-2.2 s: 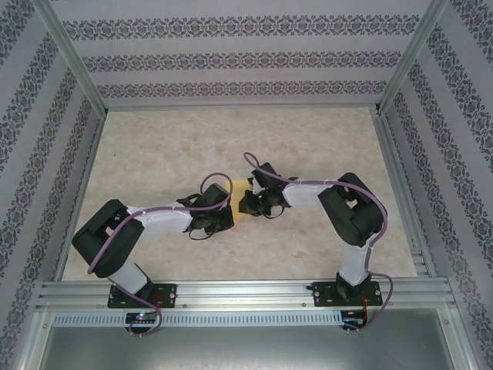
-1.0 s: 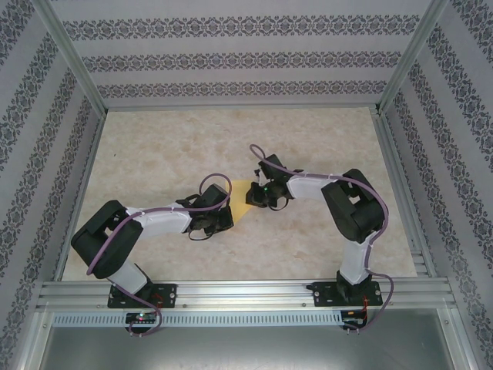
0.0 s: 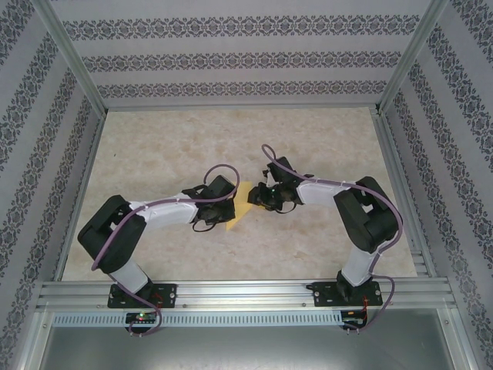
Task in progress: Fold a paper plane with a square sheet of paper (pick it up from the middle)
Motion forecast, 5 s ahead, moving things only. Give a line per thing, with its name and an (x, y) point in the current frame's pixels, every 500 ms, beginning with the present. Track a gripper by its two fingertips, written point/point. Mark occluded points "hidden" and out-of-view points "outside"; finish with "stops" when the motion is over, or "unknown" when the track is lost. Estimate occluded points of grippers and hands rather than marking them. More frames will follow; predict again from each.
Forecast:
yellow folded paper: (243, 200) (243, 200) (243, 200) (243, 200) (243, 200) (244, 198) (245, 194) (246, 190) (254, 193) (261, 196) (263, 199)
robot's left gripper: (228, 215)/(228, 215) (225, 218)/(225, 218) (225, 218)/(225, 217) (225, 218)/(225, 217) (225, 218)/(225, 218) (225, 218)/(225, 218) (224, 218)/(225, 218) (217, 206)/(230, 204) (223, 192)/(239, 193) (238, 199)/(251, 207) (245, 205)/(252, 213)
robot's right gripper: (249, 202)/(255, 205) (245, 202)/(251, 204) (247, 202)/(252, 205) (245, 201)/(250, 204) (250, 201)/(254, 204) (249, 201)/(253, 203) (243, 202)/(246, 204) (249, 193)/(249, 193) (260, 185)/(260, 185) (259, 193)/(259, 194) (259, 194)/(259, 195)

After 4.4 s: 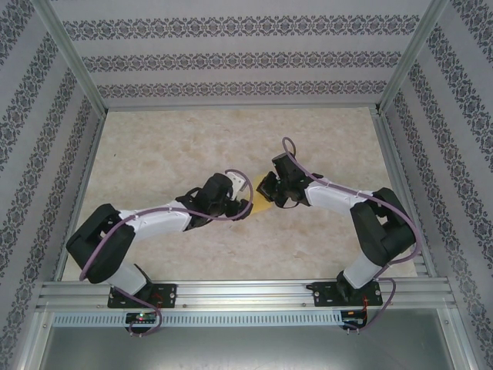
robot's left gripper: (236, 197)/(249, 205) (244, 205)/(252, 213) (249, 207)/(251, 209) (251, 211)/(252, 212) (251, 213)/(253, 215) (253, 212)/(255, 213) (253, 213)/(254, 213) (253, 213)/(254, 213) (250, 214)/(255, 215) (247, 208)/(252, 208) (254, 211)/(257, 211)
robot's right gripper: (259, 192)/(259, 192) (259, 194)/(260, 194) (258, 191)/(264, 198) (262, 194)/(270, 201) (262, 197)/(269, 202) (261, 196)/(268, 201) (261, 195)/(269, 200) (260, 200)/(269, 204) stops

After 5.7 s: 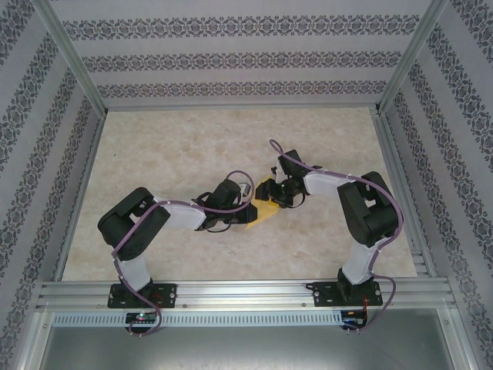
robot's left gripper: (254, 215)/(256, 215) (254, 213)/(256, 213) (251, 205)/(254, 205) (254, 207)/(257, 206) (254, 209)/(257, 209) (250, 214)/(251, 214) (249, 214)/(251, 213) (255, 206)/(257, 206) (254, 210)/(255, 209) stops

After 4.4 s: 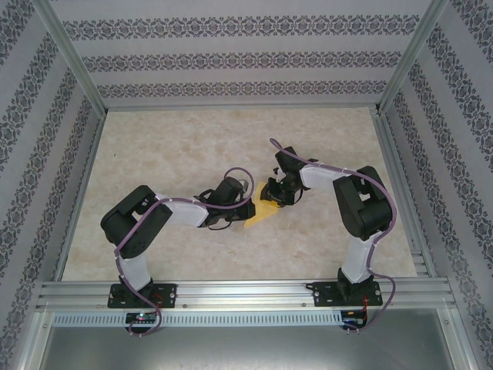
robot's right gripper: (264, 203)/(270, 206) (264, 203)/(270, 206) (264, 204)/(270, 206) (264, 204)/(270, 206) (263, 201)/(269, 204) (266, 197)/(268, 198) (258, 205)/(259, 206) (266, 198)/(267, 198) (264, 192)/(265, 193) (265, 196)/(266, 196) (283, 177)/(284, 177)

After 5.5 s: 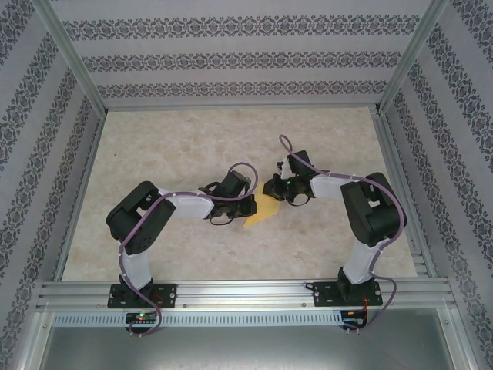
robot's left gripper: (253, 210)/(253, 210) (254, 206)/(256, 206) (254, 213)/(258, 213) (250, 220)/(252, 220) (248, 222)/(250, 222) (248, 225)/(250, 225) (242, 230)/(244, 229) (253, 216)/(253, 216) (261, 212)/(261, 212) (257, 215)/(258, 215) (253, 222)/(254, 222)

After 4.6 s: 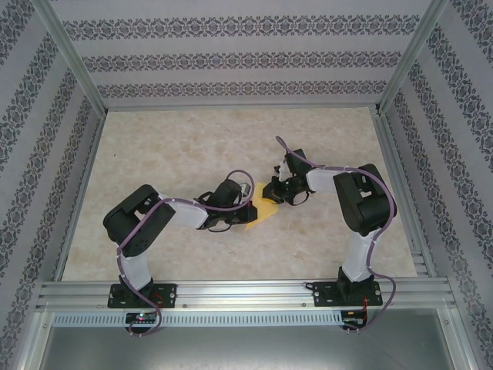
robot's left gripper: (256, 217)/(256, 216) (253, 222)/(253, 222) (245, 230)/(245, 230) (254, 216)/(254, 216) (248, 222)/(248, 222) stops
robot's right gripper: (262, 200)/(263, 201) (262, 200)/(263, 201) (262, 200)/(263, 201) (262, 200)/(263, 200) (261, 198)/(263, 199) (255, 201)/(255, 201) (252, 213)/(252, 213) (251, 213)/(251, 213) (257, 206)/(257, 206) (261, 199)/(261, 199) (267, 192)/(267, 192)

